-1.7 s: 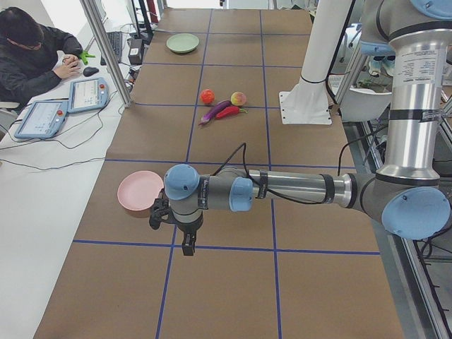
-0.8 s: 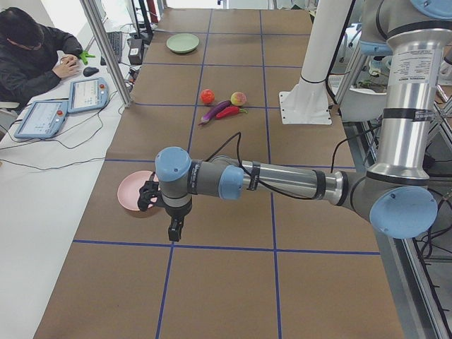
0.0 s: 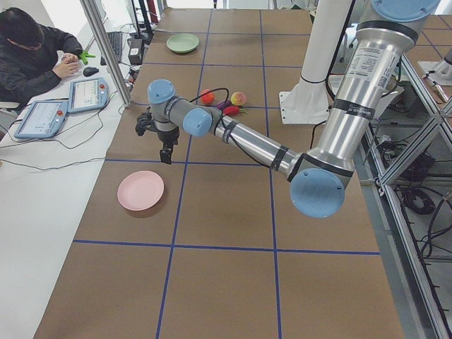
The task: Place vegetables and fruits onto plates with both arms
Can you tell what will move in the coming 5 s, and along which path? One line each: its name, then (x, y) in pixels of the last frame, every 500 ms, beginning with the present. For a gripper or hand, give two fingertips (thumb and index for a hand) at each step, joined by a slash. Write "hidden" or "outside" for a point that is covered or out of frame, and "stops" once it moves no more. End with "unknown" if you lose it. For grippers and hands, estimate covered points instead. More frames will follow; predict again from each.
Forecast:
red chili pepper: (230, 112) (230, 112) (230, 112) (230, 112) (230, 112) (230, 112) (230, 112) (230, 112) (225, 110) (220, 109) (206, 112)
robot's left gripper: (169, 164)/(175, 146) (189, 130)/(191, 116) (209, 114)/(207, 101) (219, 114)/(216, 102) (224, 116)/(221, 105) (225, 113)/(223, 101) (227, 116)/(225, 105) (230, 117)/(228, 107) (231, 115)/(230, 110) (224, 111)/(223, 106) (212, 112)/(211, 108)
robot's right gripper: (215, 10)/(216, 6) (215, 11)/(215, 7) (211, 15)/(212, 12) (201, 26)/(203, 23) (199, 28)/(201, 25) (199, 28)/(201, 25) (199, 28)/(201, 25) (199, 28)/(201, 26) (199, 28)/(201, 26) (198, 29)/(200, 27) (195, 45)/(198, 40)

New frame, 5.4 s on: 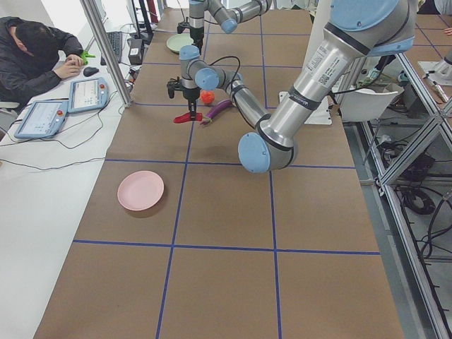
red chili pepper: (189, 117) (158, 143) (143, 161) (136, 174) (130, 188) stops
round red fruit: (207, 97) (207, 97) (207, 97) (207, 97) (207, 97) (205, 93) (203, 90) (197, 75) (188, 52) (180, 33) (175, 25)
robot's left gripper: (192, 121)/(192, 117) (162, 145)/(163, 141) (136, 167)/(137, 163) (128, 188)/(130, 184) (132, 192)/(134, 187) (125, 194)/(133, 183) (122, 187)/(131, 175) (138, 160)/(143, 147) (175, 126)/(173, 116) (203, 112)/(196, 104) (215, 113)/(208, 105)
robot's right gripper: (195, 63)/(199, 57) (196, 82)/(200, 74) (198, 93)/(202, 84) (200, 96)/(205, 87) (203, 98)/(207, 89) (204, 100)/(209, 91) (203, 97)/(207, 91) (193, 75)/(197, 70) (184, 52)/(187, 47) (179, 34)/(180, 28) (176, 25)/(176, 19)

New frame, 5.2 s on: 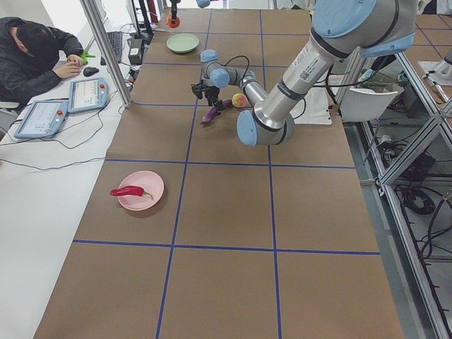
purple eggplant: (215, 111) (215, 111) (208, 110) (187, 106) (165, 113) (143, 126) (137, 151) (134, 169) (134, 180) stops
round red fruit: (173, 21) (172, 18) (173, 17) (175, 23) (179, 31) (182, 42) stops
robot's left gripper: (218, 115)/(211, 107) (218, 115)/(213, 110) (212, 112)/(209, 108) (191, 105)/(188, 101) (161, 117)/(159, 113) (144, 129)/(142, 125) (136, 152)/(136, 148) (133, 176)/(135, 172) (134, 183)/(135, 179) (131, 180)/(135, 170) (129, 168)/(132, 156)
robot's right gripper: (174, 25)/(173, 18) (172, 20)/(171, 14) (172, 20)/(172, 13) (175, 24)/(175, 17) (179, 36)/(178, 29) (182, 45)/(181, 38) (183, 49)/(182, 41) (181, 40)/(181, 34) (182, 40)/(184, 34) (193, 54)/(196, 48) (209, 72)/(212, 66)

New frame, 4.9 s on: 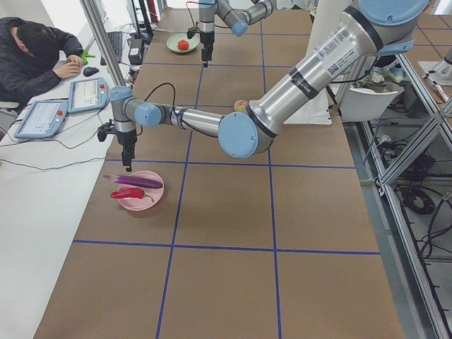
yellow-pink peach: (241, 107) (241, 107) (241, 107) (241, 107) (241, 107) (241, 107) (241, 107) (238, 104) (235, 100) (223, 85) (205, 59)
robot's left gripper: (129, 171)/(133, 160) (129, 162)/(132, 149) (130, 161)/(133, 148) (130, 161)/(133, 148) (129, 161)/(132, 148) (127, 162)/(130, 148) (127, 162)/(129, 148) (127, 162)/(129, 148) (127, 162)/(129, 148) (130, 157)/(133, 143) (136, 172)/(146, 155)
robot's right gripper: (205, 68)/(209, 62) (220, 87)/(224, 80) (233, 100)/(235, 92) (236, 106)/(239, 97) (239, 108)/(241, 98) (241, 110)/(243, 100) (241, 111)/(243, 101) (241, 111)/(243, 102) (239, 109)/(241, 101) (216, 88)/(220, 82) (191, 57)/(194, 51)

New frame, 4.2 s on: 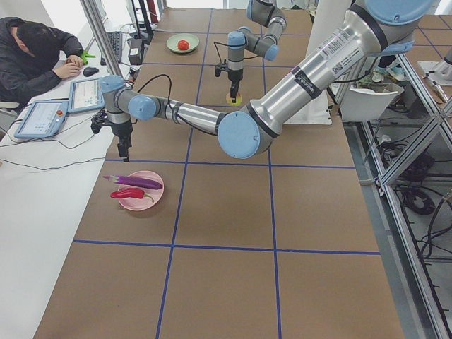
yellow-pink peach: (234, 99) (216, 74) (197, 49) (179, 23) (178, 26) (181, 33) (184, 40) stops
human hand on the left: (74, 63)/(81, 68) (74, 63)/(80, 67) (73, 62)/(80, 67) (73, 62)/(79, 66) (70, 61)/(77, 63) (68, 59)/(75, 62) stops
robot's left gripper: (127, 161)/(129, 147) (135, 159)/(141, 144) (133, 181)/(144, 163) (129, 204)/(142, 185) (139, 223)/(151, 202) (140, 224)/(152, 203) (139, 222)/(152, 202) (138, 220)/(151, 199) (146, 221)/(159, 200) (175, 228)/(188, 207) (187, 251)/(198, 227)
robot's right gripper: (233, 103)/(235, 96) (203, 74)/(206, 68) (185, 45)/(187, 39) (180, 27)/(179, 20) (178, 29)/(177, 22) (182, 38)/(181, 31) (185, 42)/(184, 34) (184, 26)/(183, 19) (195, 8)/(194, 3) (207, 7)/(207, 3) (216, 4)/(216, 0)

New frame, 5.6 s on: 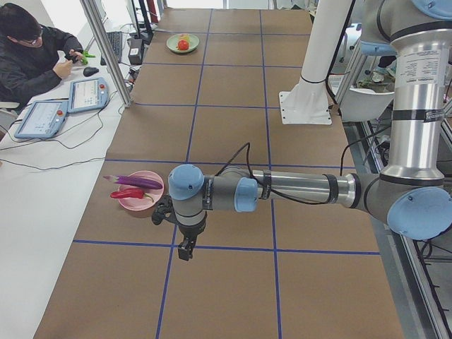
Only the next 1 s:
robot's left gripper: (189, 256)/(200, 231) (190, 247)/(199, 222) (191, 245)/(199, 220)

